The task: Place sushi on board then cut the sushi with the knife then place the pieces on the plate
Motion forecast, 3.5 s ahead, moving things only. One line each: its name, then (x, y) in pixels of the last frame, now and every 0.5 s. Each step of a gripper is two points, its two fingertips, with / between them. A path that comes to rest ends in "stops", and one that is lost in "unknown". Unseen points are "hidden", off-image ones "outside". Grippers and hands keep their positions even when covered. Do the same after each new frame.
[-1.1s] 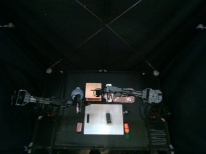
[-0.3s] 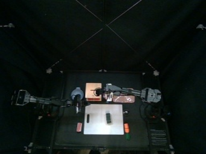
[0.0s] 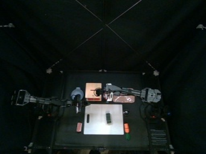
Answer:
red toy knife: (107, 96) (106, 95) (107, 93) (108, 97) (109, 100) (109, 104) (108, 106) (108, 107)
left gripper: (91, 104)/(90, 102) (91, 104)/(90, 102) (90, 104)/(89, 101) (90, 103)/(90, 101) (90, 103)/(90, 101) (92, 105)/(91, 101) (96, 109)/(96, 101) (100, 110)/(99, 102)
right gripper: (106, 97)/(106, 95) (106, 96)/(106, 94) (107, 93)/(107, 91) (110, 97)/(110, 95) (113, 101)/(113, 99) (114, 105)/(115, 103) (113, 107)/(114, 105) (113, 108)/(113, 106)

